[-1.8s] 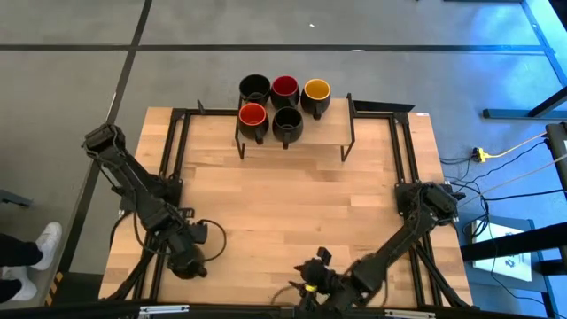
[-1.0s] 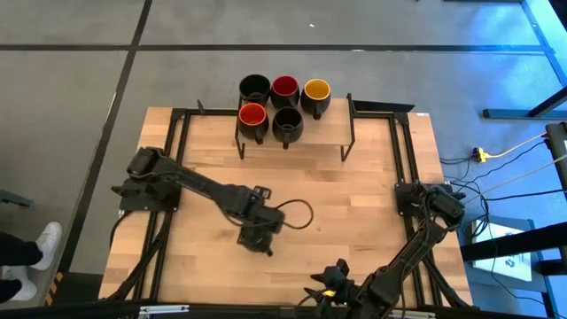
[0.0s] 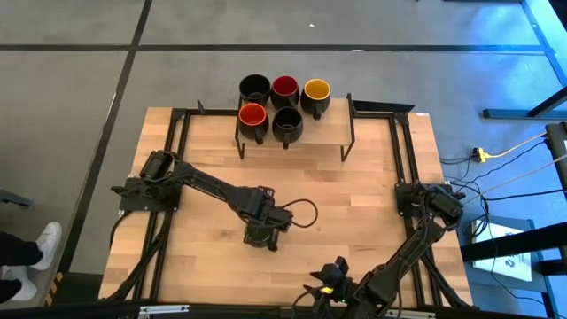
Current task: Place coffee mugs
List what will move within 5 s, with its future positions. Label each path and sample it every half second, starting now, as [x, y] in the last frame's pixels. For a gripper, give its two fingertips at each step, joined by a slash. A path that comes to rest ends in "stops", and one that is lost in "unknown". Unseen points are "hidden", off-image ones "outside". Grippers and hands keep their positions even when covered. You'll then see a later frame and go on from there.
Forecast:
black mug with green interior: [260, 234] [260, 234] [260, 233] [260, 233] [266, 227] [292, 207] [319, 186] [318, 187] [304, 199] [301, 202] [302, 208]
robot's left gripper: [264, 217]/[262, 222] [258, 216]/[256, 223] [220, 215]/[220, 222] [208, 214]/[208, 220] [208, 213]/[207, 220] [199, 205]/[199, 212] [200, 200]/[199, 207] [202, 197]/[201, 204] [206, 197]/[205, 204] [210, 200]/[208, 208] [210, 201]/[208, 208]
robot's right gripper: [304, 284]/[310, 274] [286, 276]/[295, 259] [271, 249]/[281, 235] [269, 249]/[274, 241] [271, 246]/[272, 243] [285, 224]/[285, 224] [304, 190]/[304, 190] [295, 196]/[295, 196] [284, 214]/[285, 213] [282, 217]/[282, 217] [284, 229]/[288, 223]

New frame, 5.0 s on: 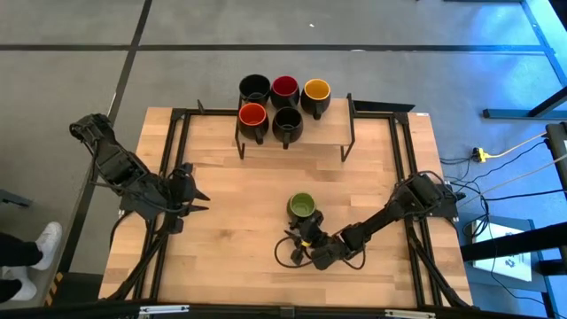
black mug with green interior: [302, 208] [301, 208] [299, 205] [296, 201] [295, 198] [294, 195] [293, 194] [292, 194] [292, 194] [295, 193] [299, 192]
robot's right gripper: [284, 229]/[288, 223] [293, 235]/[297, 228] [305, 229]/[310, 222] [310, 209]/[316, 204] [306, 209]/[312, 203] [306, 202]/[312, 196] [312, 202]/[318, 196] [303, 212]/[315, 201] [297, 213]/[307, 206] [300, 210]/[303, 208] [300, 210]/[302, 209]

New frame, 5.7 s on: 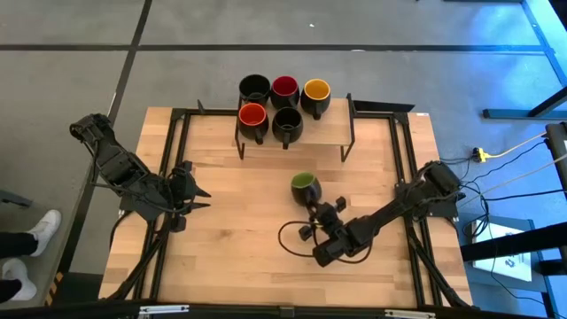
black mug with green interior: [306, 190] [327, 193] [307, 199] [284, 206] [278, 210] [274, 210] [270, 210] stops
robot's left gripper: [211, 198]/[210, 205] [211, 198]/[211, 205] [217, 203]/[216, 210] [218, 206]/[217, 213] [219, 206]/[218, 213] [220, 207]/[219, 214] [224, 205]/[224, 212] [240, 203]/[240, 212] [256, 217]/[256, 226] [261, 219]/[261, 225] [257, 218]/[257, 219]
robot's right gripper: [305, 203]/[307, 201] [307, 201]/[308, 201] [290, 216]/[290, 215] [268, 225]/[268, 225] [266, 231]/[267, 229] [266, 233]/[268, 226] [266, 233]/[269, 225] [266, 232]/[269, 224] [266, 232]/[269, 224] [267, 231]/[269, 223] [260, 236]/[263, 228]

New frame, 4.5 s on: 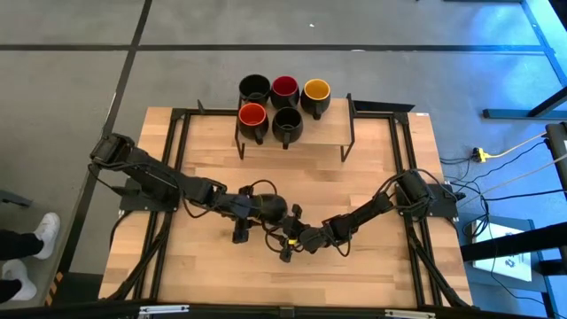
black mug with green interior: [270, 210] [266, 211] [265, 219] [268, 222] [272, 223] stops
robot's left gripper: [261, 219]/[261, 225] [257, 218]/[257, 219] [258, 230]/[258, 230] [264, 235]/[264, 236] [267, 232]/[267, 236] [269, 233]/[268, 240] [248, 229]/[245, 237] [241, 214]/[239, 221] [247, 214]/[246, 221] [256, 220]/[255, 227] [256, 226]/[254, 233]
robot's right gripper: [267, 231]/[269, 223] [260, 236]/[263, 228] [286, 256]/[290, 249] [310, 267]/[313, 259] [313, 267]/[316, 259] [310, 272]/[314, 260] [293, 265]/[300, 253] [290, 261]/[298, 250] [290, 249]/[299, 239] [286, 239]/[295, 229] [292, 227]/[301, 217]

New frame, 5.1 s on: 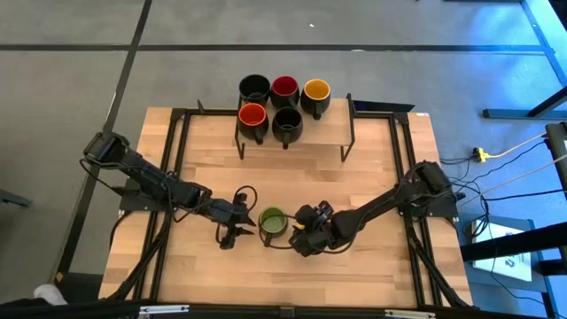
black mug with green interior: [273, 223] [273, 223] [273, 224] [273, 225] [273, 226] [279, 215] [287, 202] [295, 189] [330, 142] [334, 119] [320, 128]
robot's left gripper: [255, 227]/[254, 234] [255, 217]/[254, 224] [259, 219]/[258, 226] [255, 226]/[253, 232] [249, 224]/[247, 231] [249, 223]/[247, 230] [246, 227]/[244, 234] [229, 220]/[227, 227] [228, 216]/[225, 224] [231, 210]/[229, 217] [231, 209]/[229, 217]
robot's right gripper: [294, 226]/[303, 216] [290, 252]/[297, 240] [286, 233]/[295, 222] [291, 236]/[299, 224] [283, 252]/[292, 241] [278, 238]/[285, 232] [282, 238]/[283, 236] [300, 210]/[302, 208] [332, 162]/[334, 162] [336, 137]/[338, 137] [325, 143]/[327, 142]

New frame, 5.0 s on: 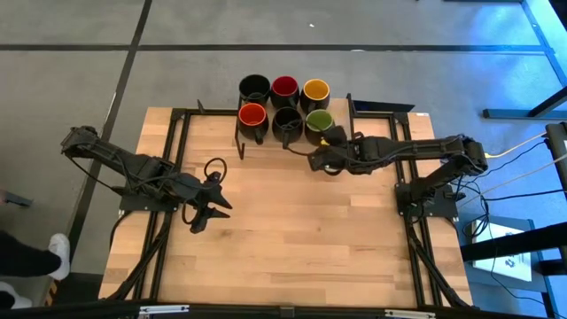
robot's left gripper: [231, 209]/[229, 217] [231, 209]/[229, 217] [231, 209]/[229, 217] [231, 209]/[229, 217] [227, 204]/[225, 211] [218, 185]/[217, 188] [219, 180]/[219, 182] [223, 184]/[223, 186] [223, 188]/[222, 190] stops
robot's right gripper: [325, 143]/[327, 142] [324, 141]/[326, 140] [318, 140]/[320, 139] [314, 142]/[324, 139] [321, 150]/[331, 142] [331, 171]/[332, 169] [349, 181]/[349, 179] [361, 187]/[360, 185] [358, 191]/[358, 189] stops

